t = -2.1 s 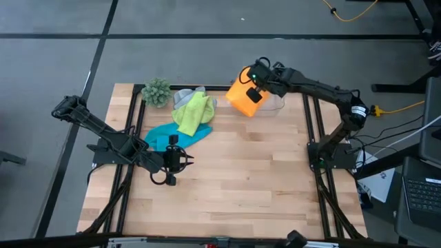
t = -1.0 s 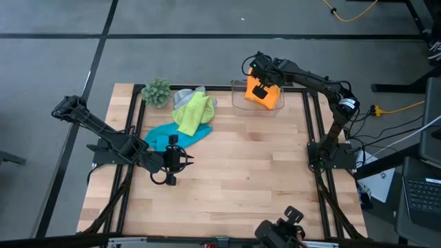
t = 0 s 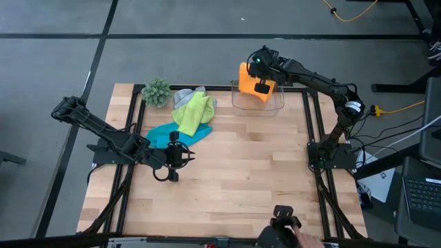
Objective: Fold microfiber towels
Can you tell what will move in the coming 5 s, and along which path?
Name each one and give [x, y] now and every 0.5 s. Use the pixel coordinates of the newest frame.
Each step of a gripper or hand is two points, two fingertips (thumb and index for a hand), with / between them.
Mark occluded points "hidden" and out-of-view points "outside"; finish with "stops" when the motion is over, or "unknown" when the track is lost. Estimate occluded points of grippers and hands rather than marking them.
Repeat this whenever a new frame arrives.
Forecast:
orange microfiber towel: [256, 82] [255, 81] [254, 83] [253, 92] [252, 96] [251, 100] [252, 100] [253, 99] stops
operator's hand: [289, 236]/[295, 225] [287, 232]/[293, 220] [286, 234]/[292, 223] [282, 243]/[288, 234] [281, 244]/[286, 234] [279, 244]/[284, 235] [280, 239]/[284, 229] [281, 233]/[285, 222] [283, 229]/[287, 217] [288, 237]/[294, 225] [288, 238]/[294, 227]
robot's right gripper: [260, 71]/[260, 70] [259, 69]/[259, 69] [259, 72]/[259, 72] [255, 89]/[255, 89] [254, 102]/[254, 102] [254, 99]/[254, 99] [254, 90]/[254, 90] [256, 94]/[257, 91] [257, 87]/[258, 83] [263, 99]/[265, 95] [266, 100]/[268, 97]

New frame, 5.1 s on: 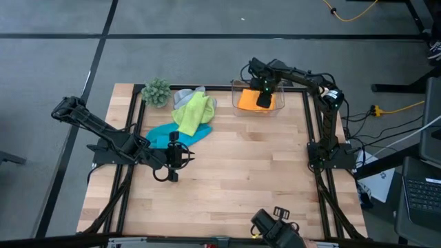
orange microfiber towel: [256, 100] [256, 101] [250, 104] [246, 104] [247, 101] stops
clear plastic container: [258, 98] [256, 99] [248, 102] [244, 102] [245, 100] stops
robot's left gripper: [195, 154]/[195, 158] [195, 154]/[195, 158] [195, 154]/[195, 158] [195, 154]/[195, 158] [195, 154]/[195, 158] [194, 154]/[194, 158] [197, 127]/[199, 131] [191, 116]/[196, 123] [191, 125]/[195, 131] [187, 131]/[190, 138] [189, 127]/[193, 134]
robot's right gripper: [265, 99]/[266, 95] [246, 108]/[246, 105] [216, 112]/[216, 107] [229, 124]/[229, 120] [238, 121]/[239, 116] [239, 126]/[240, 121] [265, 129]/[266, 124] [276, 135]/[278, 130] stops

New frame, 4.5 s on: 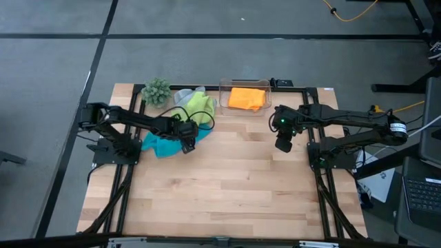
lime green microfiber towel: [194, 113] [196, 112] [198, 112] [200, 113] [203, 117] [205, 121] [209, 125] [219, 128] [214, 123] [218, 137] [224, 153]
robot's left gripper: [187, 131]/[190, 138] [189, 128]/[192, 134] [192, 129]/[192, 129] [202, 125]/[202, 125] [201, 106]/[201, 106] [203, 98]/[203, 98] [207, 94]/[207, 94] [224, 112]/[224, 112] [201, 87]/[201, 87] [224, 125]/[224, 125] [214, 133]/[214, 134]
robot's right gripper: [277, 137]/[279, 133] [276, 137]/[278, 132] [274, 136]/[275, 131] [272, 135]/[273, 130] [262, 130]/[263, 126] [251, 131]/[251, 127] [243, 136]/[242, 130] [236, 143]/[234, 137] [240, 146]/[238, 140] [239, 151]/[236, 146] [244, 155]/[242, 150]

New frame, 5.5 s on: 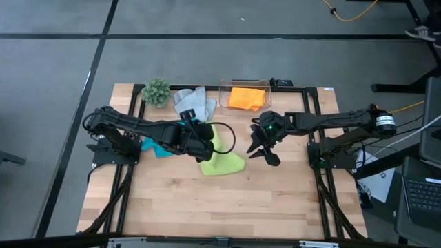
lime green microfiber towel: [220, 154] [220, 154] [220, 154] [219, 152] [218, 151] [232, 128] [235, 138] [270, 149] [251, 157] [230, 160] [230, 160]
robot's left gripper: [204, 125]/[206, 131] [193, 125]/[196, 131] [194, 125]/[197, 131] [194, 125]/[197, 131] [207, 123]/[210, 128] [223, 116]/[226, 122] [220, 117]/[223, 123] [219, 115]/[220, 122] [215, 113]/[217, 119] [200, 110]/[203, 116] [204, 130]/[205, 136]
robot's right gripper: [249, 158]/[247, 154] [250, 164]/[247, 159] [245, 164]/[242, 159] [240, 164]/[237, 159] [228, 135]/[228, 135] [231, 116]/[231, 116] [244, 118]/[244, 118] [273, 126]/[273, 126] [241, 142]/[241, 140] [241, 136]/[241, 124] [274, 143]/[274, 134]

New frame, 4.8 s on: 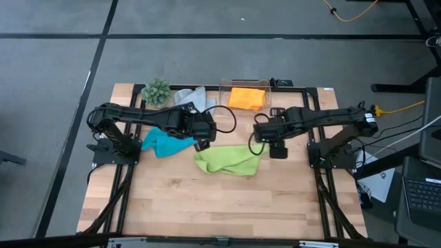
robot's left gripper: [201, 121]/[203, 127] [212, 136]/[213, 142] [207, 142]/[208, 148] [210, 143]/[212, 149] stops
robot's right gripper: [272, 140]/[272, 130] [265, 151]/[265, 142] [265, 155]/[266, 147] [263, 153]/[264, 141] [264, 155]/[264, 143] [264, 148]/[265, 136] [261, 149]/[261, 137] [260, 153]/[259, 141] [265, 153]/[263, 141] [260, 148]/[260, 136] [258, 147]/[258, 135]

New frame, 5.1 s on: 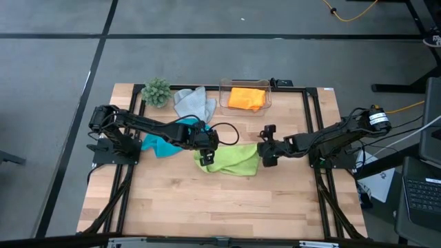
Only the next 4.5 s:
robot's left gripper: [211, 141]/[213, 147] [212, 141]/[213, 147] [225, 154]/[225, 159] [218, 171]/[218, 176] [214, 169]/[215, 174] [213, 164]/[214, 170] [213, 166]/[214, 169] [214, 166]/[214, 168] [214, 164]/[214, 167] [210, 163]/[211, 167]

